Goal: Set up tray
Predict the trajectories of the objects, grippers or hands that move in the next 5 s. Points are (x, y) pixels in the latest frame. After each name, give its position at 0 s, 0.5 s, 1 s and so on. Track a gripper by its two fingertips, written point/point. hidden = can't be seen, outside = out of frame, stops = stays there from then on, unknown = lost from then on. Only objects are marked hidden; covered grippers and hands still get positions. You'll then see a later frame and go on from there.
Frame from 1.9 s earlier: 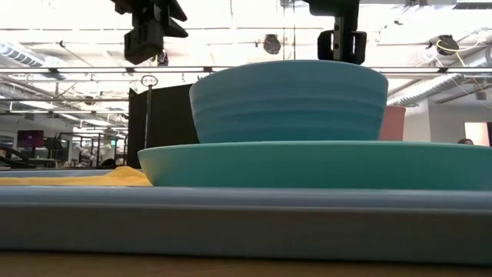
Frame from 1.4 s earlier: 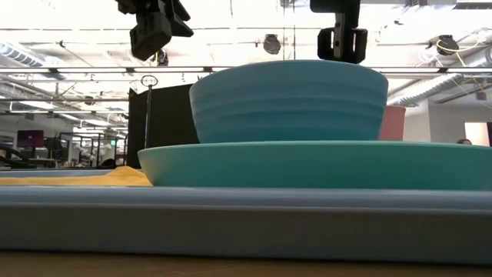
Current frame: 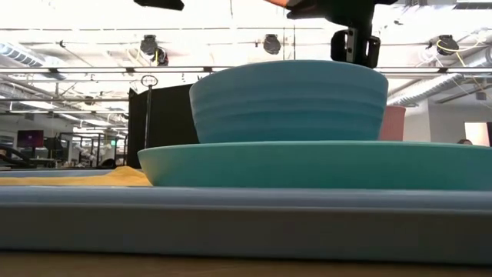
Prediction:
fork with orange handle: (274, 1) (250, 5) hidden hidden hidden hidden hidden hidden hidden hidden (84, 17)
robot's left gripper: outside/(185, 6) outside outside outside outside outside outside outside outside outside (102, 2)/(102, 2)
robot's right gripper: (285, 6)/(285, 6) (274, 10)/(274, 10) outside outside outside outside outside outside outside outside outside

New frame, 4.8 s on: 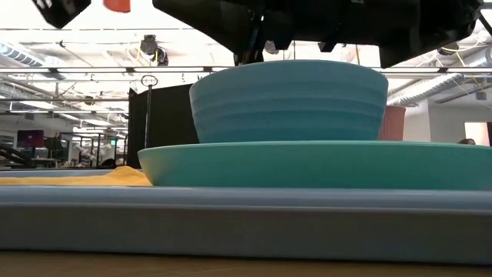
fork with orange handle: (117, 3) (35, 38) (48, 82) (60, 121) (66, 138) (66, 141) (66, 148) (78, 163) (94, 180) stops
robot's left gripper: outside (21, 50)/(20, 49) outside outside outside outside outside outside/(0, 180) (18, 164)/(20, 157) (79, 155)/(81, 149) (118, 156)/(120, 151)

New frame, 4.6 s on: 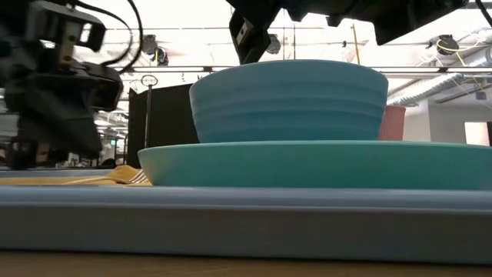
fork with orange handle: (94, 180) (94, 180) (94, 180) (94, 180) (93, 178) (86, 178) (86, 178) (86, 178) (86, 178) (86, 178) (77, 178)
robot's left gripper: (97, 156)/(99, 151) (119, 159)/(121, 154) (114, 160)/(116, 156) (105, 185)/(107, 181) (93, 193)/(96, 191) (90, 175)/(92, 170) (73, 178)/(75, 174) (68, 179)/(70, 175) (30, 174)/(32, 169) (88, 171)/(90, 167) (51, 205)/(54, 201)

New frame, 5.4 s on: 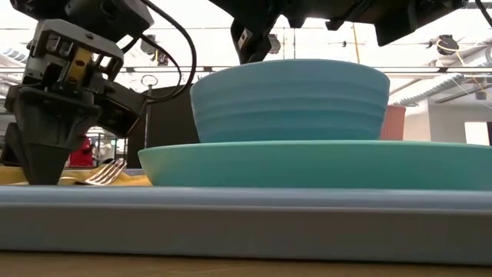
robot's left gripper: (38, 197)/(40, 194) (66, 150)/(67, 144) outside outside outside outside outside outside outside outside outside
robot's right gripper: outside outside outside outside outside outside (301, 53)/(301, 53) (336, 116)/(344, 118) (374, 152)/(385, 151) (395, 162)/(407, 161) (399, 182)/(412, 181)

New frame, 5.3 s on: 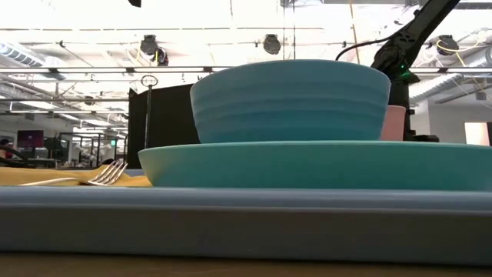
robot's left gripper: outside outside outside outside outside outside (219, 1)/outside (216, 4)/(224, 4) (211, 8)/(218, 10) stops
robot's right gripper: (400, 182)/(404, 181) (399, 181)/(399, 181) (364, 138)/(364, 138) (320, 50)/(320, 50) outside outside outside outside outside outside outside

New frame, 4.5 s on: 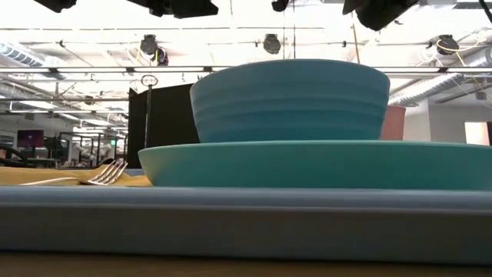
spoon with orange handle: hidden hidden hidden hidden hidden hidden hidden (121, 5) (121, 18) (140, 32) (157, 31)
robot's left gripper: (211, 8)/(218, 10) (212, 10)/(217, 11) (213, 11)/(213, 11) (215, 10)/(215, 10) outside (194, 1)/(194, 0) outside (138, 25)/(138, 24) (119, 42)/(119, 41) (133, 63)/(133, 62) (153, 61)/(153, 60)

